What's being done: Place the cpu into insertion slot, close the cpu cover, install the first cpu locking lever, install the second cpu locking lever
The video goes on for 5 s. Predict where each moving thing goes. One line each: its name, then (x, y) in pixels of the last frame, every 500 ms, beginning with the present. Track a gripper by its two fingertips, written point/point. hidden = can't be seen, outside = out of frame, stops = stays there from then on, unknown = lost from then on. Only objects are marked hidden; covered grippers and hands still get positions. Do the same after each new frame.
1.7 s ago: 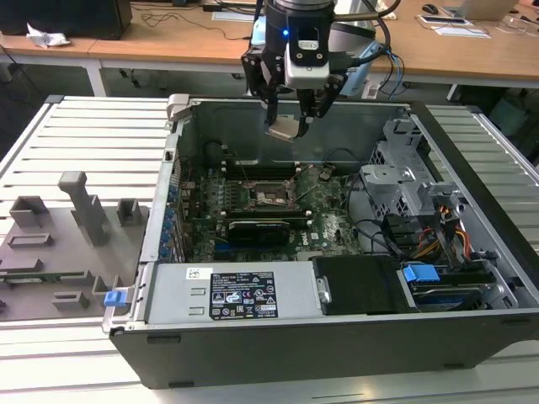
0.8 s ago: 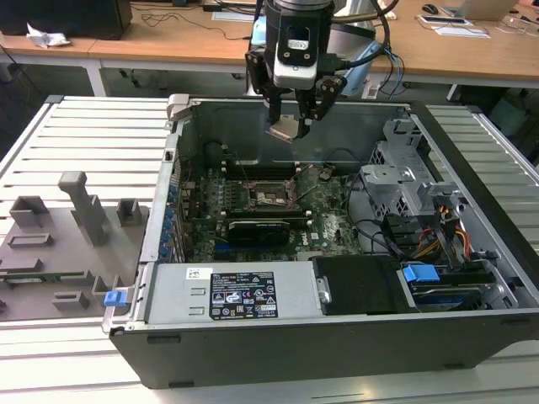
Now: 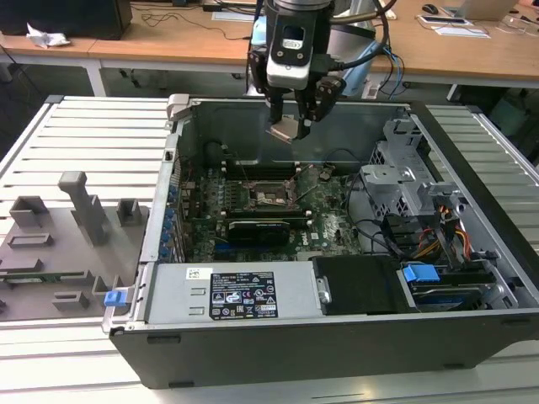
square silver CPU: (286, 129) (287, 130) (288, 130) (288, 130) (288, 131) (288, 133) (288, 135) (287, 138) (286, 141) (285, 143) (285, 145)
gripper: (298, 147)/(276, 135) (298, 149)/(277, 135) (298, 150)/(279, 135) (298, 150)/(280, 135) (298, 152)/(280, 136) (297, 153)/(281, 137) (296, 156)/(283, 139) (294, 160)/(283, 142) (293, 163)/(283, 145) (293, 165)/(282, 147) (292, 167)/(282, 149)

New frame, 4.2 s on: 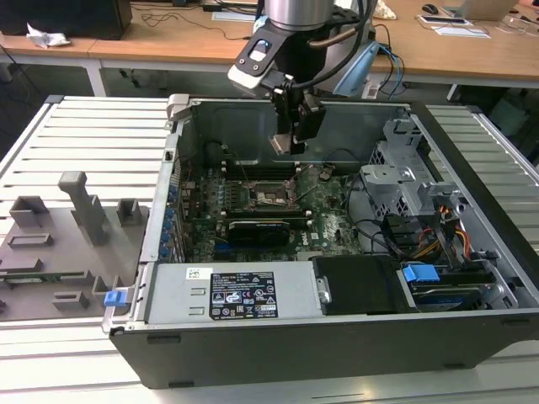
square silver CPU: (286, 142) (285, 144) (285, 146) (284, 148) (284, 150) (283, 153) (282, 156) (281, 159) (281, 161) stops
gripper: (293, 164)/(283, 146) (293, 166)/(282, 148) (292, 168)/(282, 150) (292, 170)/(282, 152) (291, 171)/(281, 153) (291, 173)/(281, 155) (290, 176)/(280, 158) (289, 178)/(280, 160) (289, 181)/(279, 163) stops

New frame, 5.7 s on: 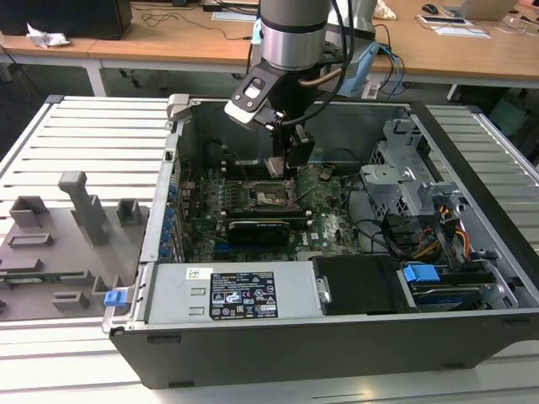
square silver CPU: (279, 166) (278, 168) (277, 170) (277, 170) (276, 172) (275, 173) (275, 174) (275, 174) (275, 175) stops
gripper: (287, 185)/(278, 167) (286, 186)/(278, 168) (284, 190)/(279, 171) (283, 191)/(278, 173) (281, 193)/(276, 174) (280, 194)/(276, 175) (280, 195)/(275, 176) (280, 195)/(275, 176) (280, 195)/(275, 176) stops

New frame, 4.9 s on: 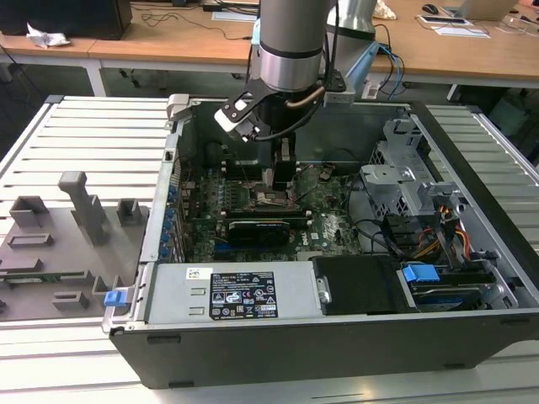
square silver CPU: (274, 178) (273, 182) (273, 185) (272, 186) (272, 187) (272, 188) (272, 189) stops
gripper: (278, 198)/(276, 179) (277, 202)/(275, 183) (276, 204)/(273, 185) (276, 205)/(273, 186) stops

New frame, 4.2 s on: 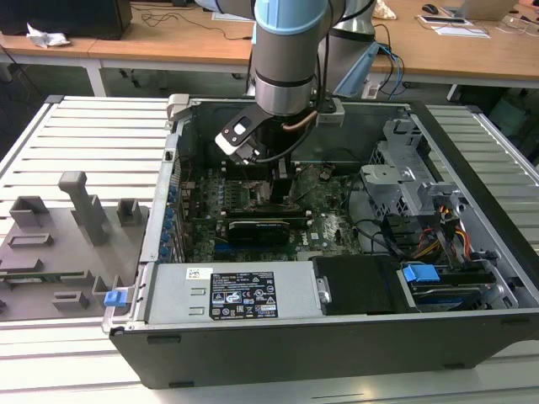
gripper: (275, 210)/(272, 192) (274, 208)/(272, 190) (274, 207)/(271, 190) (272, 208)/(269, 190) (271, 209)/(269, 191) (271, 210)/(269, 193) (271, 211)/(269, 194) (271, 212)/(269, 194) (271, 213)/(269, 192) (271, 208)/(269, 190) (270, 198)/(270, 198)

